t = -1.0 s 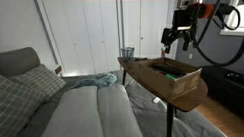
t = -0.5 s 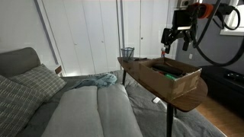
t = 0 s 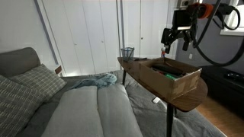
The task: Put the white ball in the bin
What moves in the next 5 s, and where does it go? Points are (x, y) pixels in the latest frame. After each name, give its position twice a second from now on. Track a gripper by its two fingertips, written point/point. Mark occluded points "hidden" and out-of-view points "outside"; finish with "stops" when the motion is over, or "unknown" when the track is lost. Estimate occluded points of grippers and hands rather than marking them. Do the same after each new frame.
gripper: (184, 50)/(168, 53) (184, 57)/(170, 60) (185, 66)/(172, 69) (190, 55)/(175, 58) (197, 44)/(182, 45) (191, 43)/(177, 43) (180, 41)/(168, 38) (177, 42)/(166, 37) (182, 43)/(170, 39) (182, 43)/(171, 39) (176, 43)/(164, 41)

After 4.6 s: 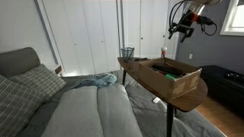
white ball: (164, 49) (164, 49) (164, 49) (164, 49) (164, 49) (164, 48) (164, 44) (158, 41) (150, 40) (142, 37) (133, 40)
gripper: (181, 42)/(170, 39) (175, 44)/(164, 42) (171, 47)/(160, 46) (169, 49)/(160, 49) (169, 50)/(161, 49) (167, 50)/(161, 50) (167, 47)/(162, 47) (161, 41)/(156, 40) (151, 42)/(147, 41) (144, 36)/(141, 36) (134, 41)/(130, 41)

